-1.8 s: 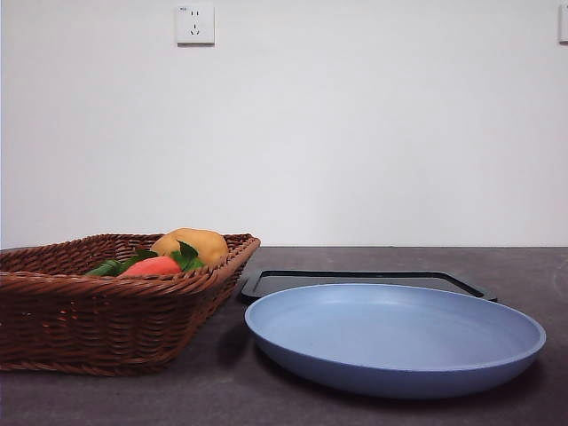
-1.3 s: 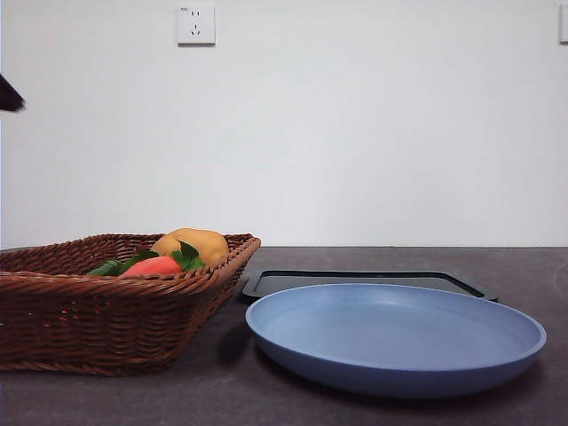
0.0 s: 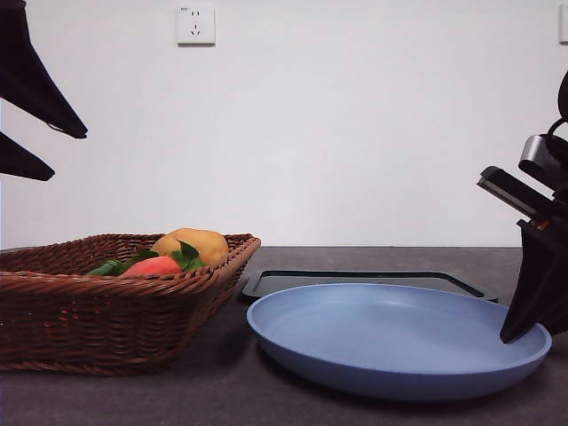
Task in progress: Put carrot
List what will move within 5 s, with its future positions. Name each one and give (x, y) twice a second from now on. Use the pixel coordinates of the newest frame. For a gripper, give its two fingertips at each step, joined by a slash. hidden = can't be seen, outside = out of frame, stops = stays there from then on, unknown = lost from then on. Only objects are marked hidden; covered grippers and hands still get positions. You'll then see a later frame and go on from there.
blue plate: (399, 342) (426, 262) (429, 231) (429, 231) (427, 231) (417, 230) (401, 243) (411, 254) (387, 265) (360, 274) (359, 275)
toy carrot with green leaves: (153, 271) (153, 271) (153, 271) (160, 271) (175, 202) (273, 16) (323, 166) (409, 221) (398, 243) (374, 262) (373, 263)
left gripper: (86, 136)/(53, 175) (140, 168)/(96, 188) (167, 286)/(132, 286) (175, 285)/(142, 284) (186, 212)/(162, 208) (303, 0)/(272, 5) (364, 149)/(323, 155) (355, 28)/(310, 70) outside outside outside
right gripper: (504, 340)/(524, 349) (537, 258)/(556, 269) (541, 230)/(559, 243) (540, 230)/(559, 243) (538, 229)/(557, 242) (530, 230)/(549, 243) (516, 235)/(536, 249) (526, 249)/(545, 261) (484, 260)/(498, 269) (435, 270)/(445, 276) (454, 214)/(471, 222)

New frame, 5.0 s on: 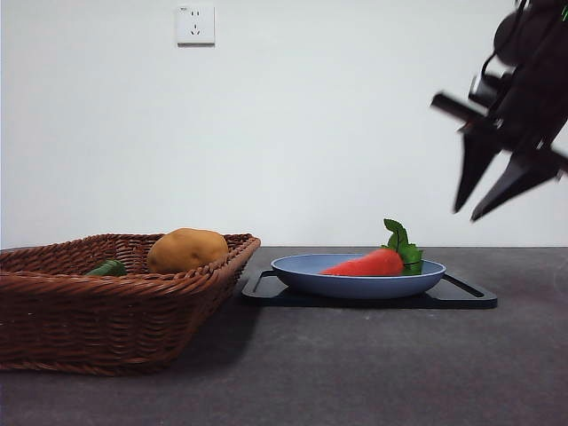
left gripper: outside (35, 83)/(0, 98) (43, 100)/(0, 140) (53, 95)/(0, 142) outside outside outside outside outside outside outside
right gripper: (455, 211)/(472, 219) (515, 67)/(562, 42) (503, 89)/(555, 86) (508, 142)/(563, 148) (508, 143)/(564, 149) (508, 143)/(564, 149) (517, 132)/(564, 139) (561, 81)/(566, 90) outside outside outside

